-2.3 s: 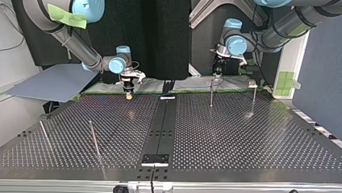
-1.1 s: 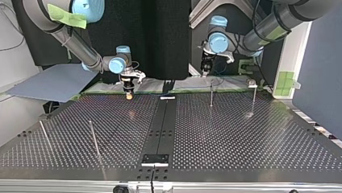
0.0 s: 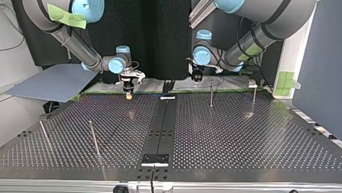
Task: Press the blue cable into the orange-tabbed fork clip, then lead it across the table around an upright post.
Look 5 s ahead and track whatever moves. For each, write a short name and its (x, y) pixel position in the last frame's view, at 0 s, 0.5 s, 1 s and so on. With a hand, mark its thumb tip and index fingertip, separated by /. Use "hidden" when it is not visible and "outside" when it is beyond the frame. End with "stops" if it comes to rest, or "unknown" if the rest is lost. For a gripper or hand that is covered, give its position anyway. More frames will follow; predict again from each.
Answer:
blue cable: (190, 87) (190, 87) (190, 87) (190, 87) (190, 87) (188, 88) (186, 90) (184, 93) (182, 95) (181, 97) (181, 103)
robot's left gripper: (196, 85) (194, 88) (192, 89) (191, 90) (191, 90) (185, 93) (179, 94) (176, 98) (175, 100) (175, 103) (174, 110)
robot's right gripper: (130, 95) (130, 95) (130, 95) (130, 95) (130, 95) (129, 97) (124, 104) (121, 110) (119, 113) (116, 118) (116, 122)

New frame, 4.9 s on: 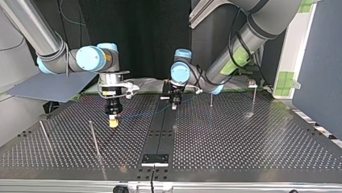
blue cable: (181, 102) (181, 106) (179, 107) (177, 108) (175, 109) (170, 112) (166, 115) (163, 117) (160, 118) (156, 119) (153, 120)
robot's left gripper: (174, 109) (173, 116) (167, 120) (159, 122) (153, 125) (148, 128) (148, 129) (148, 131) (150, 128) (148, 127) (145, 131)
robot's right gripper: (115, 122) (113, 125) (107, 131) (102, 132) (98, 135) (90, 140) (84, 145) (75, 148) (65, 148) (57, 148) (53, 143)

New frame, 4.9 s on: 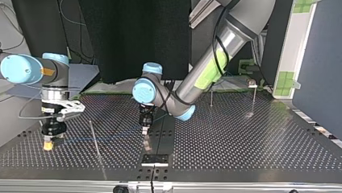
blue cable: (153, 120) (153, 120) (154, 119) (151, 121) (148, 121) (145, 122) (144, 123) (142, 124) (141, 128) (139, 130) (137, 129)
robot's right gripper: (53, 144) (54, 137) (65, 128) (73, 121) (76, 113) (71, 108) (78, 101) (80, 99) (83, 94) (83, 90) (86, 87)

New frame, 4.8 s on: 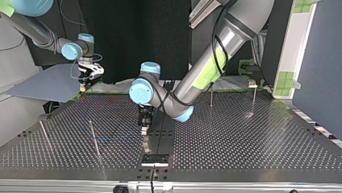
blue cable: (137, 130) (136, 128) (136, 125) (134, 124) (133, 125) (133, 127) (133, 126) (133, 124) stops
robot's left gripper: (145, 131) (145, 130) (144, 130) (144, 130) (144, 130) (144, 129) (146, 124) (152, 119) (149, 117) (147, 118) (146, 118)
robot's right gripper: (85, 88) (84, 85) (82, 82) (86, 76) stops

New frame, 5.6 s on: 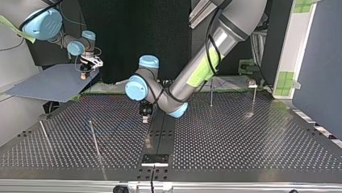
blue cable: (132, 123) (131, 127) (131, 124) (131, 126) (131, 128) (131, 123) (131, 124) (131, 122) (135, 103) (162, 71) (164, 65)
human hand: outside outside outside outside outside outside (21, 80)/(26, 93) (81, 115)/(84, 131) (99, 112)/(101, 124) (68, 83)/(72, 94) outside

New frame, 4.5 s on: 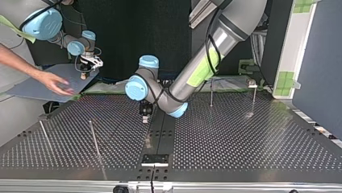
blue cable: (162, 72) (164, 64) (166, 73) (166, 70) (166, 72) (167, 70) stops
robot's right gripper: (85, 76) (85, 76) (85, 76) (85, 76) (85, 76) (85, 76) (87, 75) (95, 69) stops

